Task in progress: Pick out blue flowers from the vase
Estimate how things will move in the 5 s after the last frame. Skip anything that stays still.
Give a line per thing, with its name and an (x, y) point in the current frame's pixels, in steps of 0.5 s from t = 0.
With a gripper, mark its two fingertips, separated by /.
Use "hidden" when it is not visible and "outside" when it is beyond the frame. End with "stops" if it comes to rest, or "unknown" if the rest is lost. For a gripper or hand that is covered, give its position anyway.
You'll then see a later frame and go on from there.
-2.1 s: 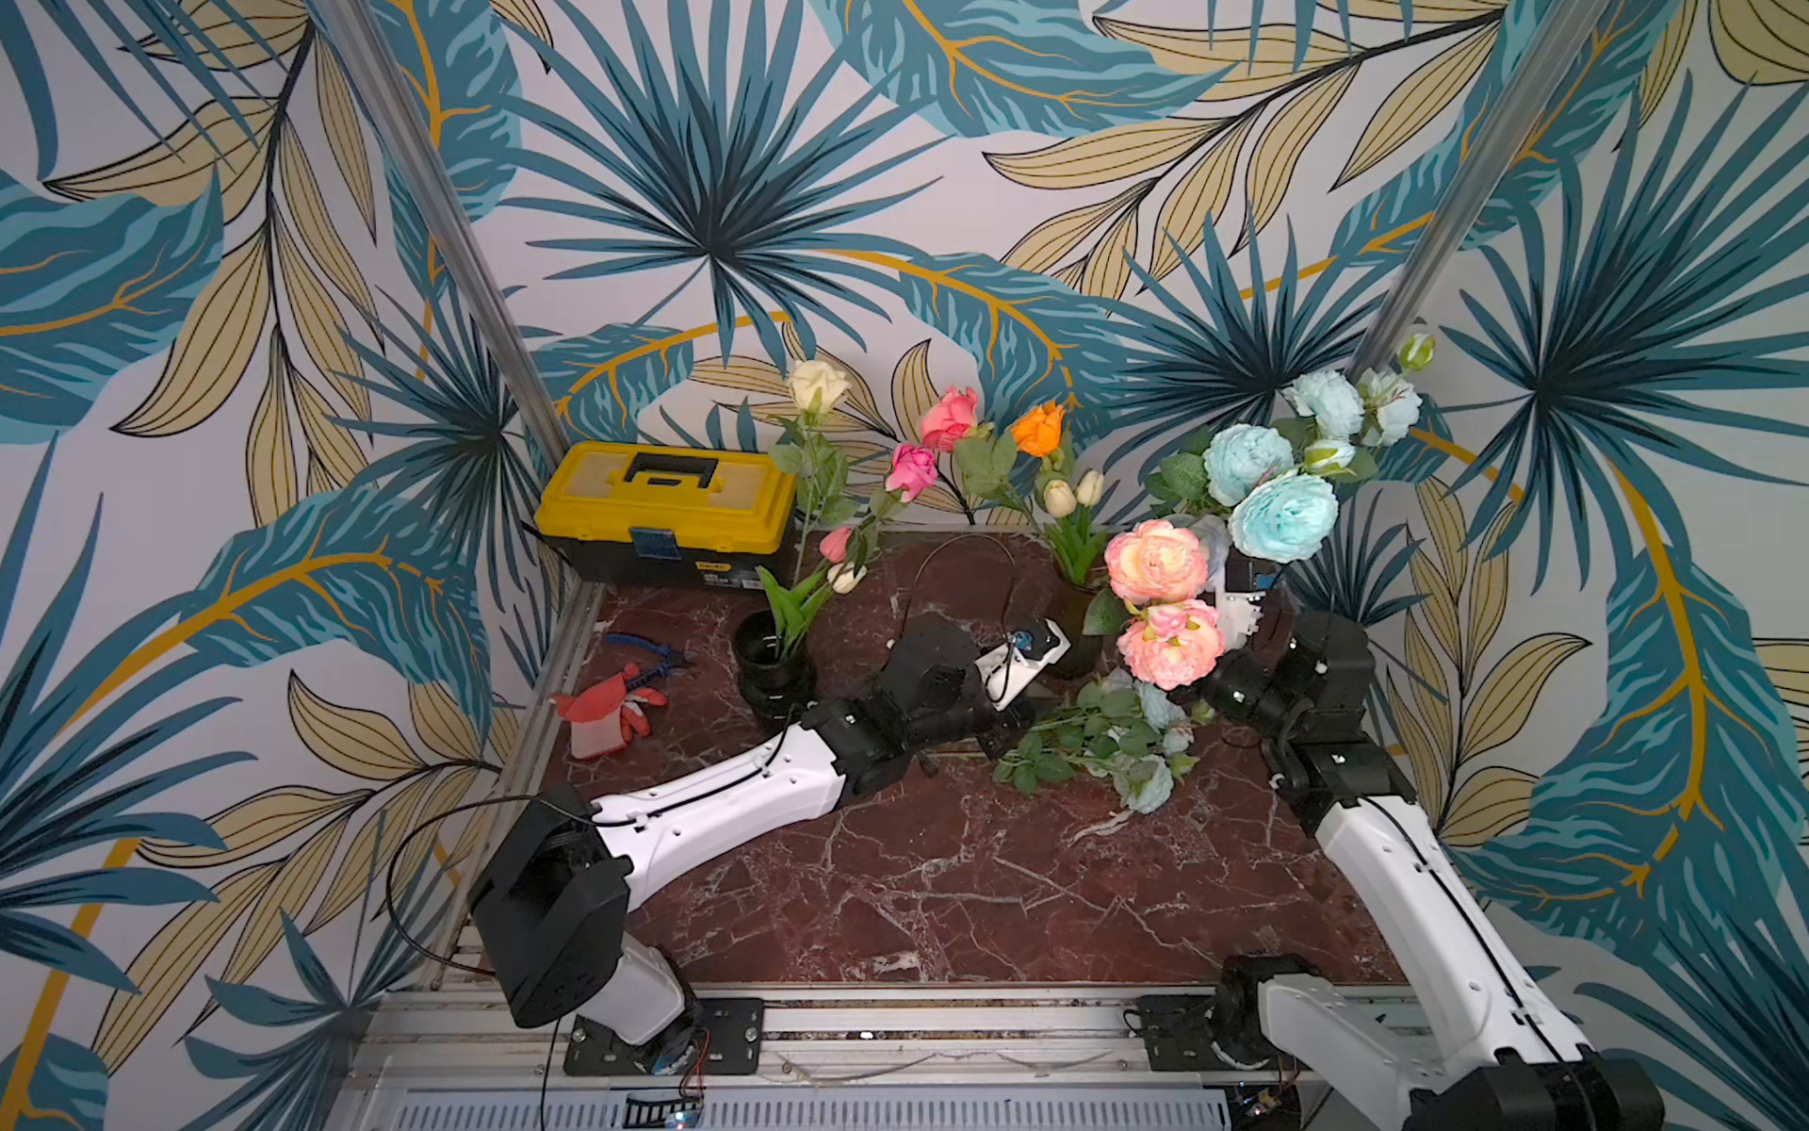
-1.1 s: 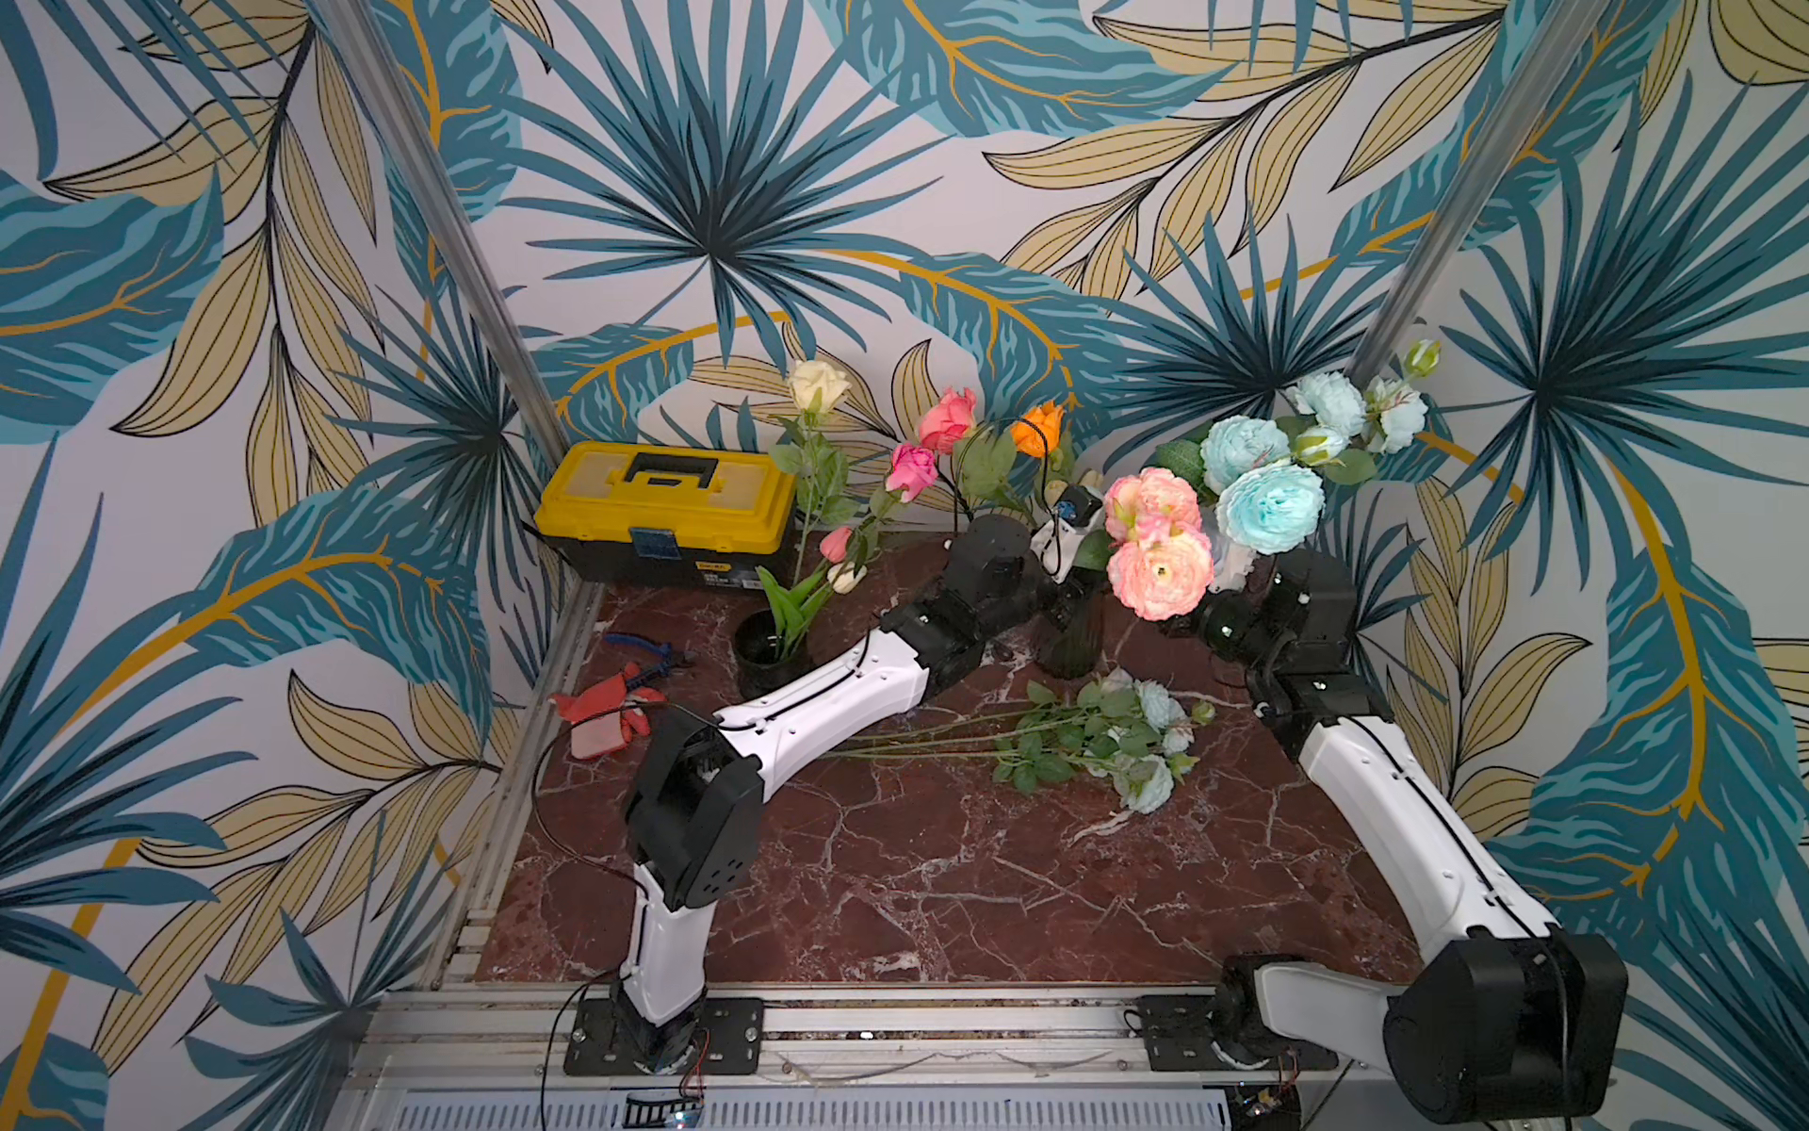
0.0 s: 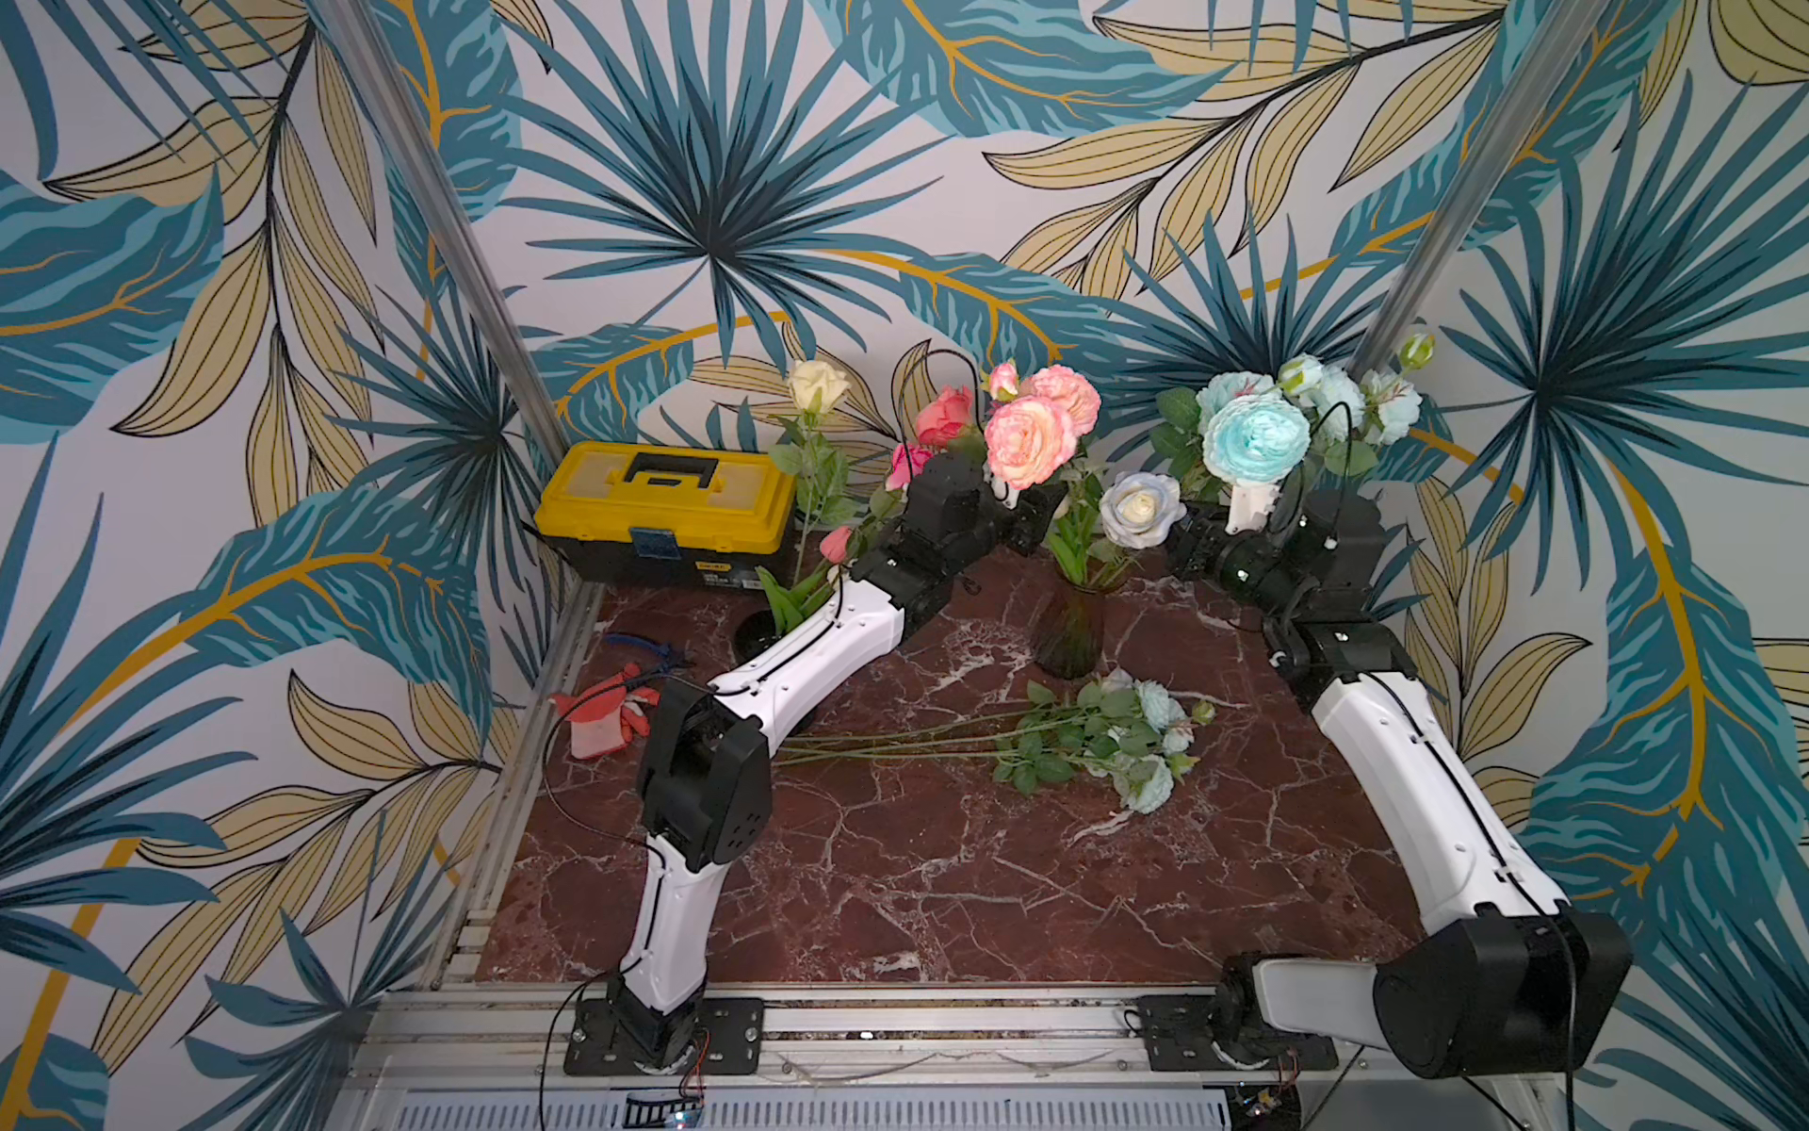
pale blue rose: (1119, 551) (1119, 540) (1119, 542) (1117, 548) (1119, 546) (1121, 543) (1122, 540) (1120, 517) (1132, 495) (1117, 573) (1091, 687)
blue peony stem with bud: (1213, 467) (1210, 446) (1228, 420) (1260, 429) (1271, 440) stops
left gripper: (1057, 498)/(1066, 512) (1039, 491)/(1047, 508) (1020, 531)/(1028, 548) (1018, 582)/(1027, 599) (1023, 620)/(1031, 637) (1027, 638)/(1036, 655) (1031, 655)/(1040, 672) (1032, 656)/(1040, 673) (1032, 656)/(1040, 673) (1056, 653)/(1064, 669) (1089, 648)/(1095, 665)
right gripper: (1159, 529)/(1173, 517) (1158, 512)/(1172, 501) (1165, 493)/(1180, 481) (1160, 508)/(1182, 497) (1138, 575)/(1168, 564) (1122, 564)/(1149, 554) (1106, 547)/(1129, 538) (1101, 534)/(1114, 528) (1119, 517)/(1130, 509) (1140, 525)/(1155, 514) (1160, 542)/(1181, 528)

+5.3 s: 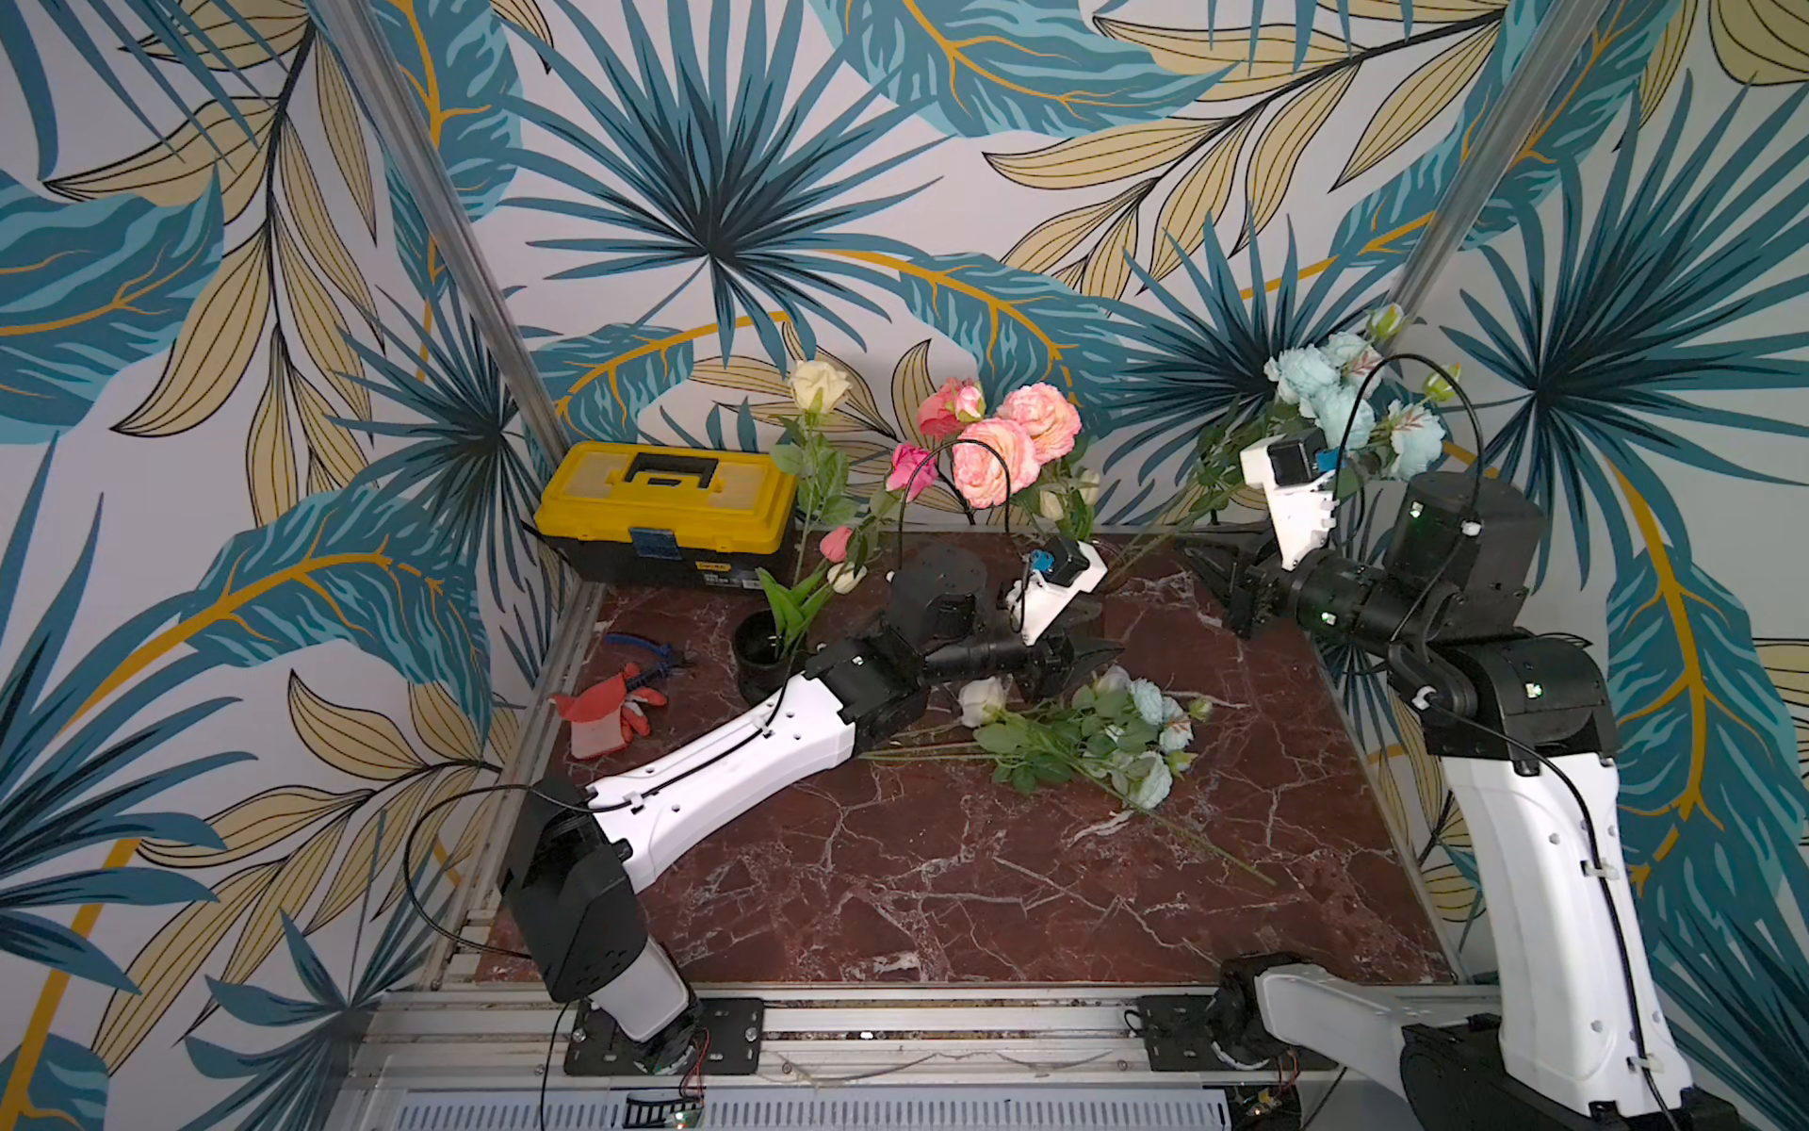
pale blue rose: (1074, 763) (1057, 772) (1057, 772) (1057, 772) (1057, 772) (1057, 772) (1057, 772) (1055, 774) (1051, 748) (1051, 713) (1054, 668)
left gripper: (1111, 645)/(1117, 662) (1029, 636)/(1035, 653) (989, 628)/(995, 645) (981, 631)/(986, 647) (975, 631)/(981, 647) (969, 631)/(975, 647) (964, 628)/(969, 645) (964, 629)/(969, 646) (962, 631)/(968, 649) (986, 658)/(989, 687) (999, 716)/(997, 745)
right gripper: (1173, 554)/(1198, 537) (1091, 684)/(1111, 673) (1077, 749)/(1094, 729) (1080, 803)/(1102, 783) (1066, 797)/(1091, 778) (1057, 800)/(1083, 780) (1057, 800)/(1071, 789) (1048, 793)/(1062, 785) (1043, 770)/(1057, 764) (1045, 745)/(1057, 739) (1041, 716)/(1053, 710)

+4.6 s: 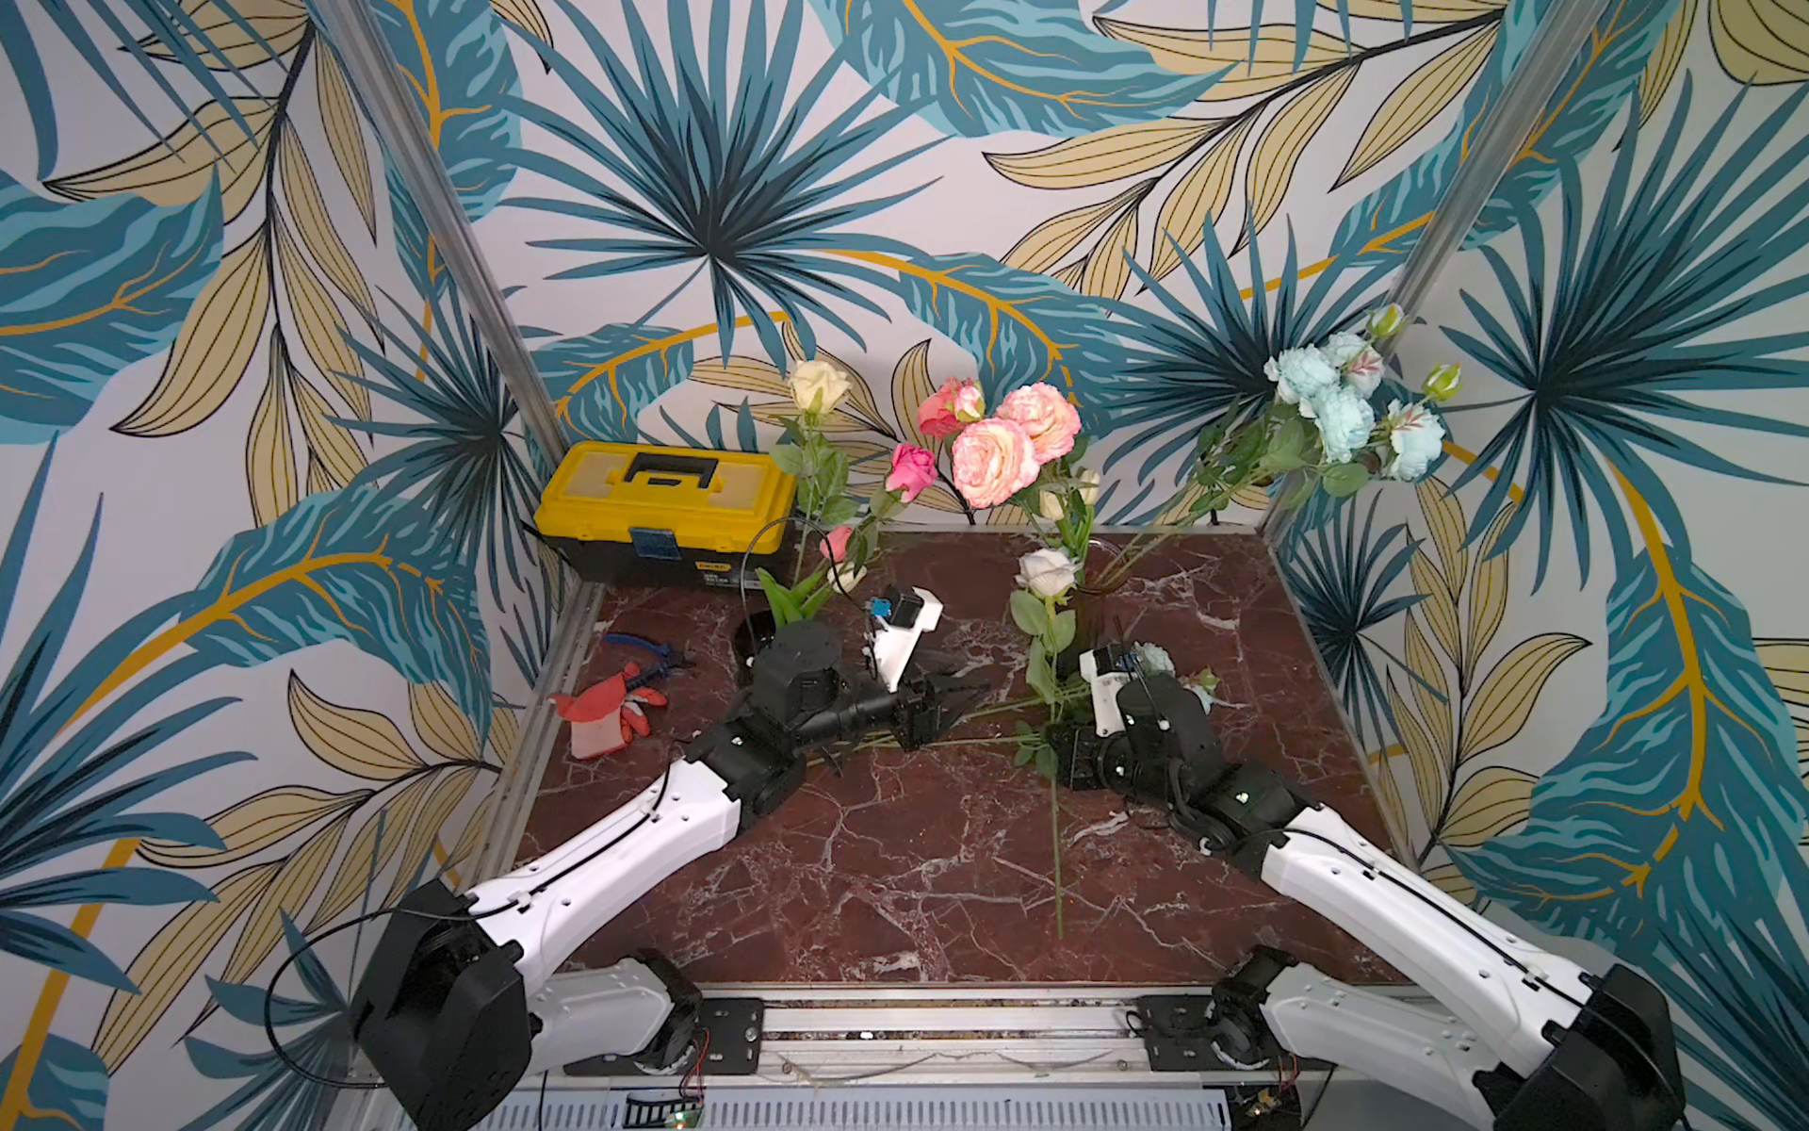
pale blue rose: (1052, 707) (1054, 659) (1054, 652) (1054, 646) (1044, 643) (1025, 658) (1038, 718) (1054, 746) (1050, 766) (1046, 767) (1041, 778)
left gripper: (992, 664)/(995, 696) (1001, 729)/(998, 758) (1016, 726)/(1013, 751) (1031, 723)/(1028, 745) (1022, 720)/(1022, 738) (988, 721)/(994, 735) (1005, 734)/(1009, 746) (1053, 744)/(1054, 756) (1054, 749)/(1051, 769) (1045, 743)/(1035, 776) (1036, 729)/(1016, 775)
right gripper: (1046, 741)/(1057, 735) (1040, 710)/(1052, 704) (1038, 710)/(1050, 702) (1036, 710)/(1049, 700) (1042, 715)/(1062, 701) (1071, 724)/(1104, 705) (1128, 704)/(1168, 689) (1142, 662)/(1184, 657) (1161, 619)/(1201, 610) (1165, 586)/(1204, 575) (1174, 571)/(1211, 557)

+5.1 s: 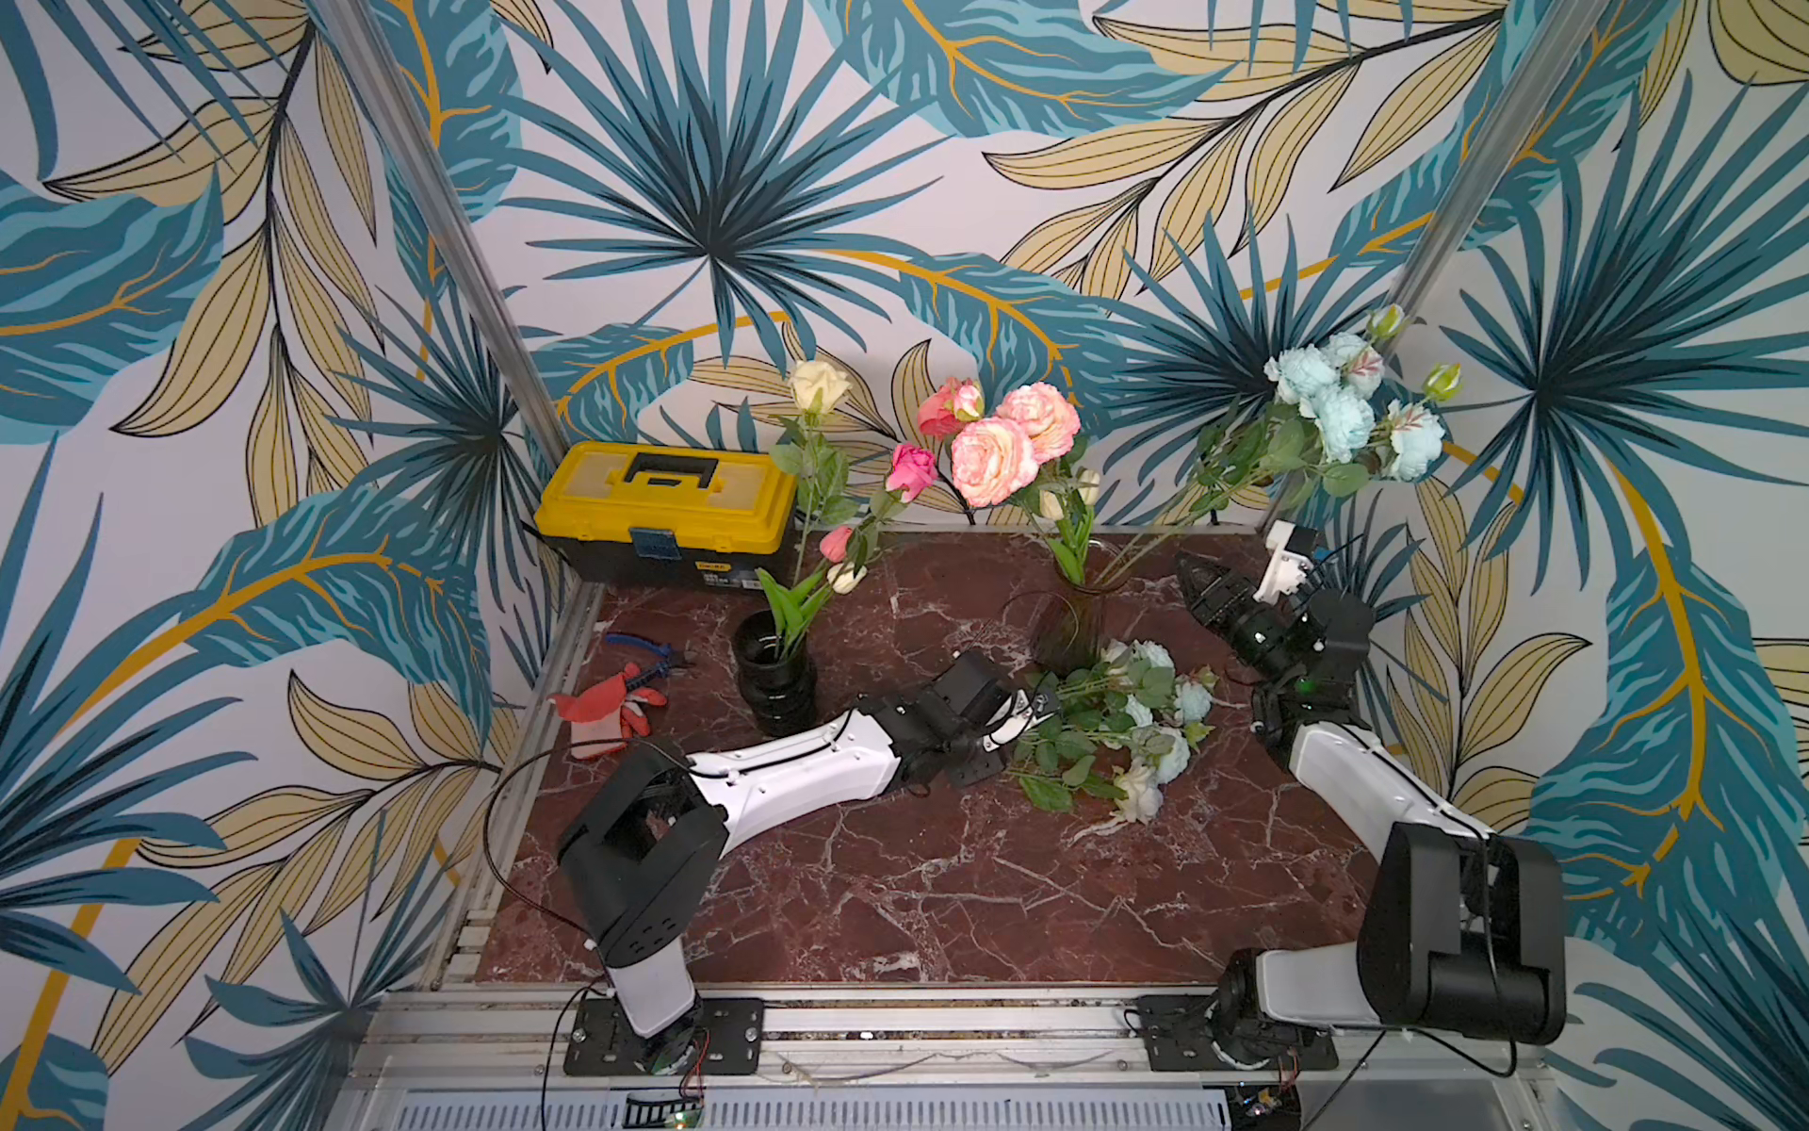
blue peony stem with bud: (1272, 441) (1272, 441) (1258, 427) (1260, 429) (1308, 439) (1347, 404) (1388, 366) (1459, 358) (1382, 406) (1269, 468) (1177, 517)
left gripper: (1035, 727)/(1012, 775) (1043, 701)/(1018, 755) (1040, 698)/(1018, 752) (1033, 698)/(1013, 750) (1023, 701)/(1005, 747) (1018, 698)/(1002, 744) (1015, 694)/(1001, 738) (1015, 686)/(1003, 726) (1031, 683)/(1022, 723) (1052, 682)/(1045, 722) (1069, 680)/(1064, 717)
right gripper: (1176, 568)/(1213, 554) (1165, 540)/(1201, 529) (1156, 532)/(1190, 517) (1156, 527)/(1174, 517) (1167, 521)/(1179, 513) (1186, 500)/(1197, 492) (1206, 484)/(1217, 476) (1230, 502)/(1242, 494) (1186, 545)/(1198, 537) (1126, 594)/(1137, 586) (1076, 633)/(1088, 625)

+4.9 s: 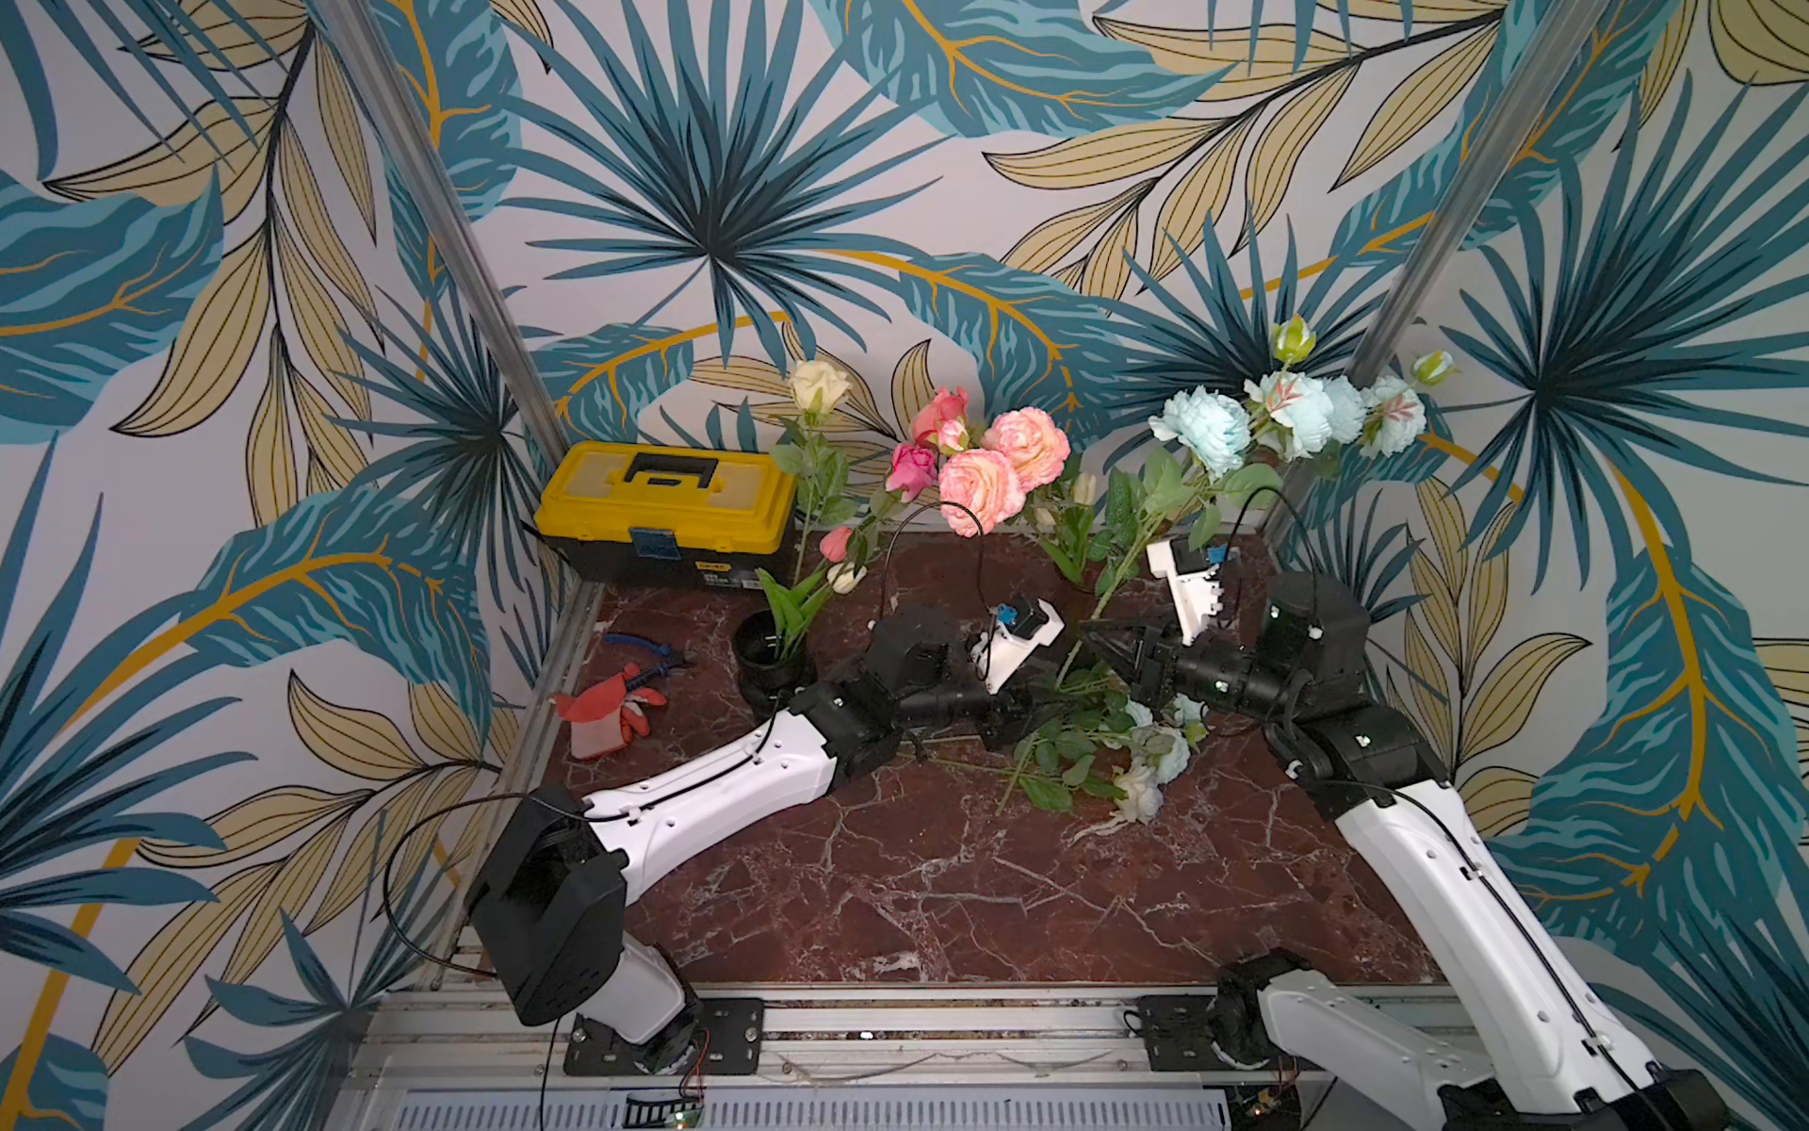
blue peony stem with bud: (1179, 517) (1168, 517) (1167, 523) (1181, 532) (1148, 608) (1108, 701) (1103, 732) (1102, 743) (1102, 748) (1105, 779) (1105, 786)
left gripper: (1068, 681)/(1063, 721) (1071, 673)/(1068, 700) (1069, 673)/(1068, 685) (1066, 673)/(1068, 684) (1019, 698)/(1024, 709) (1009, 732)/(1015, 744) (1037, 742)/(1041, 753) (1038, 744)/(1039, 759) (1030, 737)/(1022, 770) (1022, 733)/(1004, 776) (1018, 719)/(993, 770)
right gripper: (1077, 633)/(1088, 625) (1074, 633)/(1086, 625) (1071, 641)/(1096, 625) (1077, 656)/(1111, 633) (1110, 669)/(1149, 645) (1136, 662)/(1179, 645) (1136, 643)/(1179, 628) (1145, 632)/(1188, 618) (1157, 631)/(1197, 619) (1163, 631)/(1203, 619) (1193, 628)/(1230, 613)

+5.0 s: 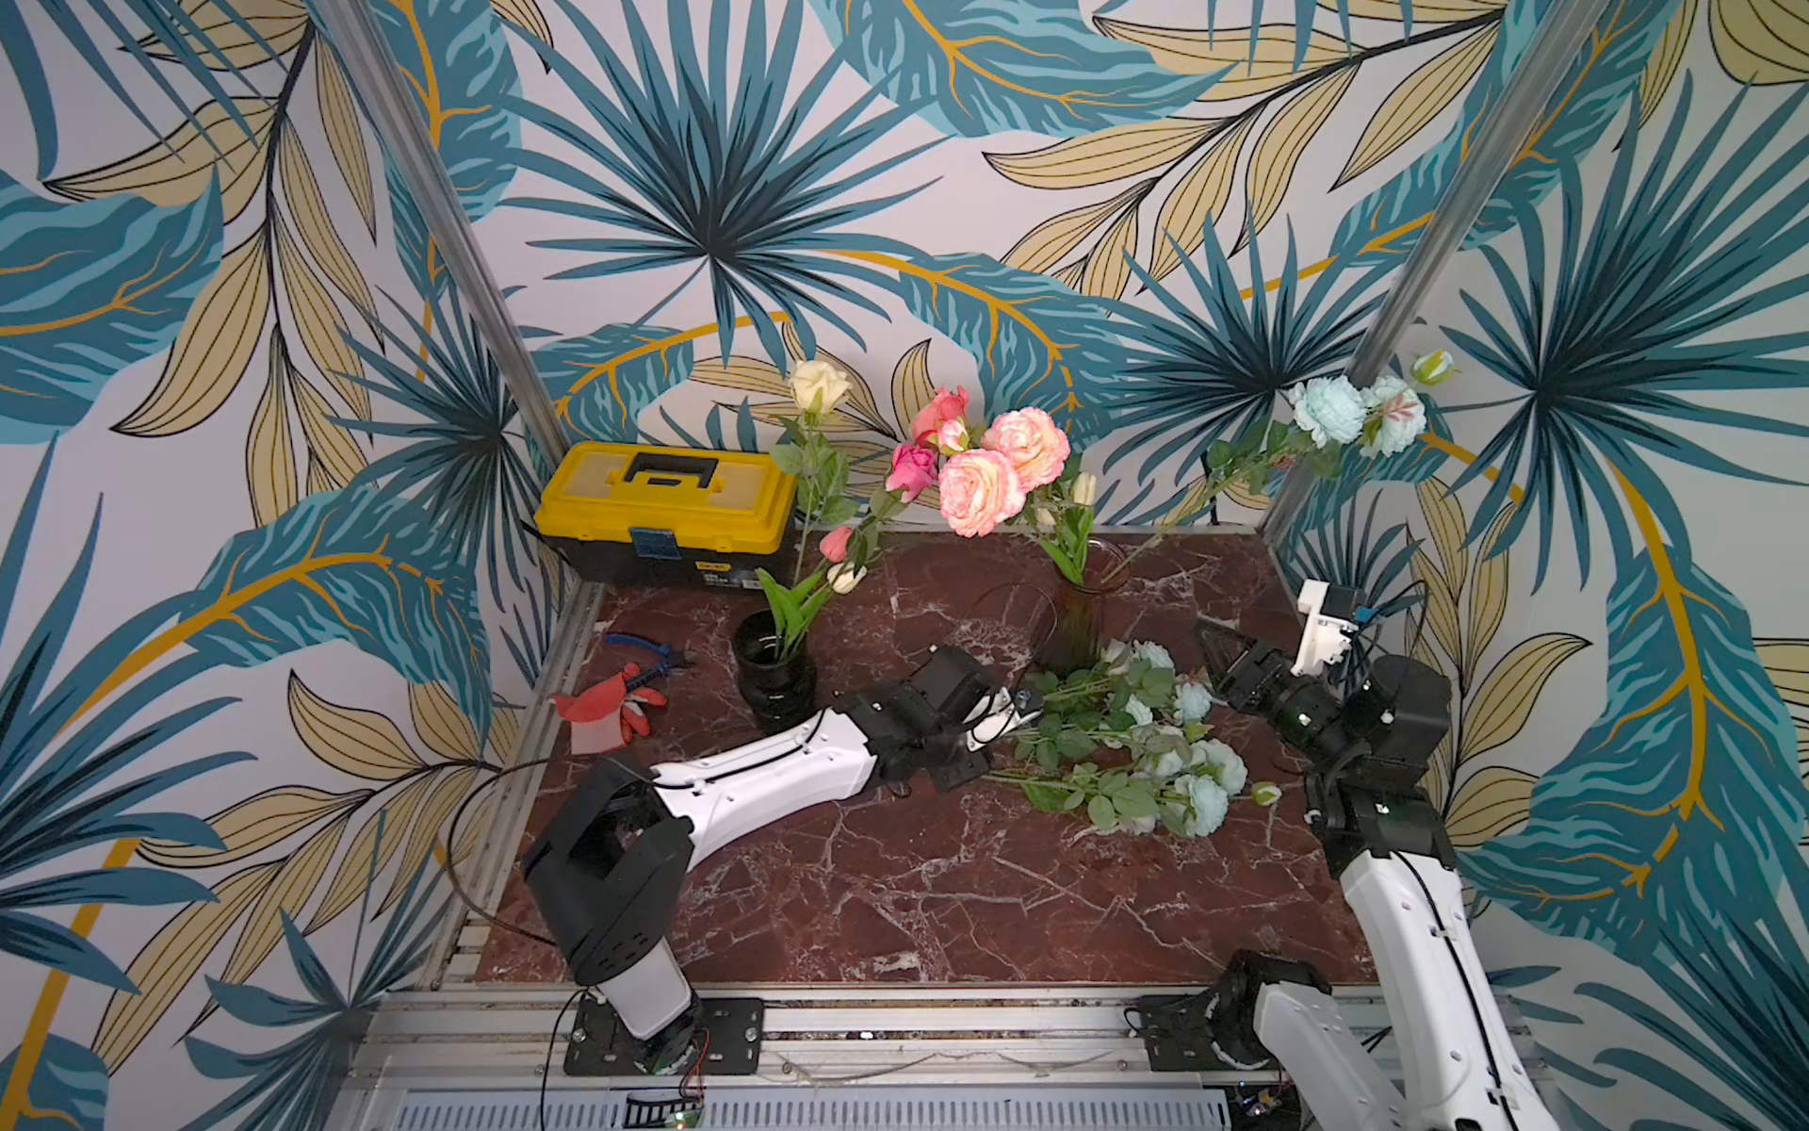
pink peony stem: (1012, 509) (1012, 509) (1012, 509) (1012, 509) (1014, 515) (1027, 534) (1034, 558) stops
blue peony stem with bud: (1292, 464) (1292, 464) (1292, 464) (1292, 464) (1281, 455) (1313, 402) (1375, 329) (1440, 300) (1389, 379) (1282, 492) (1236, 525)
left gripper: (1018, 721)/(992, 772) (1020, 701)/(1003, 744) (1018, 701)/(1001, 744) (1013, 706)/(996, 748) (1010, 709)/(993, 751) (1009, 710)/(992, 752) (1010, 709)/(993, 750) (1012, 706)/(996, 746) (1019, 706)/(1005, 746) (1053, 719)/(1039, 756) (1071, 703)/(1058, 740)
right gripper: (1193, 631)/(1230, 616) (1192, 589)/(1226, 573) (1161, 553)/(1195, 540) (1144, 536)/(1176, 525) (1144, 528)/(1160, 519) (1168, 502)/(1180, 494) (1208, 479)/(1219, 470) (1238, 478)/(1249, 470) (1201, 542)/(1212, 534) (1128, 623)/(1140, 614) (1099, 644)/(1111, 634)

